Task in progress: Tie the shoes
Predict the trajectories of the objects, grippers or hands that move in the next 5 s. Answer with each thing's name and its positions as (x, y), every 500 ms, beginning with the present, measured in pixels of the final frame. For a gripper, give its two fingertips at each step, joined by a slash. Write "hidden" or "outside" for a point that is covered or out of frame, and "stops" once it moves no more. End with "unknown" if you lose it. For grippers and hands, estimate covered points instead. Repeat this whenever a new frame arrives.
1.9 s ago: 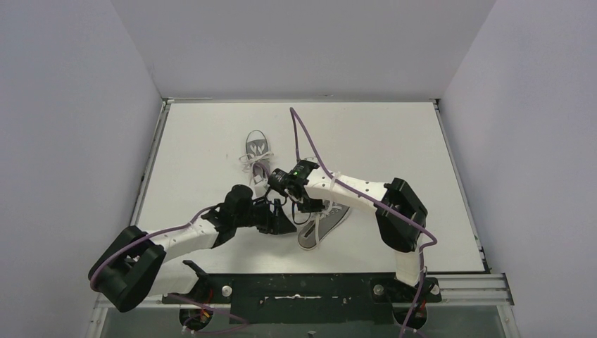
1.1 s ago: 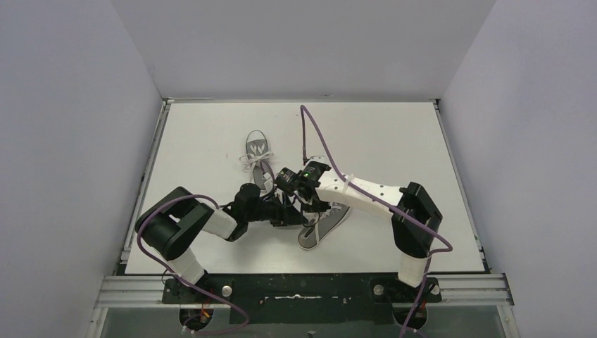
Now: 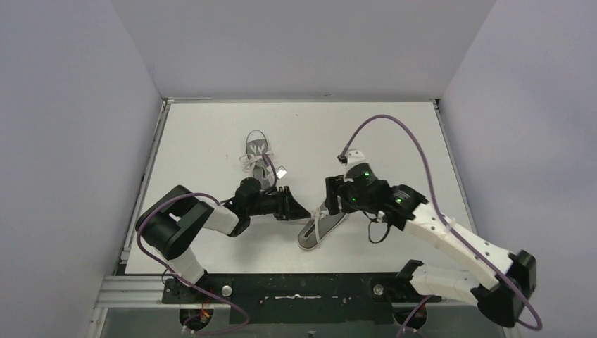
robot's left gripper: (306, 214)/(311, 214) (306, 216)/(310, 217) (305, 219)/(310, 219) (302, 224)/(306, 224) (300, 223)/(305, 223) (299, 224)/(303, 224) (300, 223)/(304, 222) (303, 222)/(307, 221) (307, 218)/(309, 218) stops
robot's right gripper: (326, 204)/(347, 198) (332, 197)/(332, 176) (327, 207)/(321, 193) (321, 211)/(314, 201) (320, 213)/(313, 204) (318, 214)/(313, 207) (318, 213)/(317, 211) (323, 212)/(322, 210) (326, 216)/(325, 215) (330, 222)/(326, 203) (326, 210)/(321, 197)

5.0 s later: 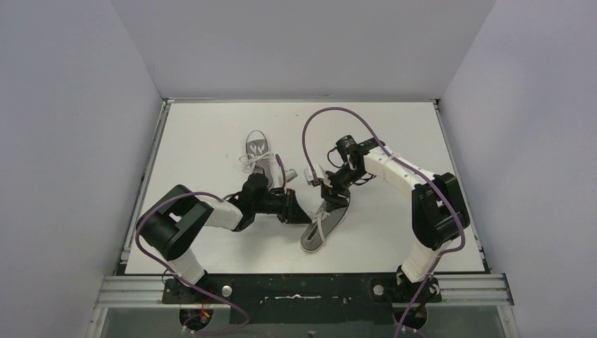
robot's left gripper: (311, 220)/(312, 220) (311, 220)/(312, 221) (311, 220)/(312, 221) (310, 222)/(311, 223) (305, 220)/(311, 224) (296, 212)/(303, 225) (302, 212)/(306, 229) (308, 217)/(310, 228) (309, 216)/(309, 217) (301, 229)/(302, 229) (294, 229)/(294, 229)
robot's right gripper: (326, 211)/(321, 198) (324, 215)/(319, 205) (322, 214)/(318, 206) (319, 214)/(318, 212) (320, 214)/(319, 212) (321, 214)/(320, 213) (321, 214)/(320, 213) (321, 215)/(320, 213) (326, 214)/(326, 212) (337, 222)/(337, 220) (340, 215)/(341, 213)

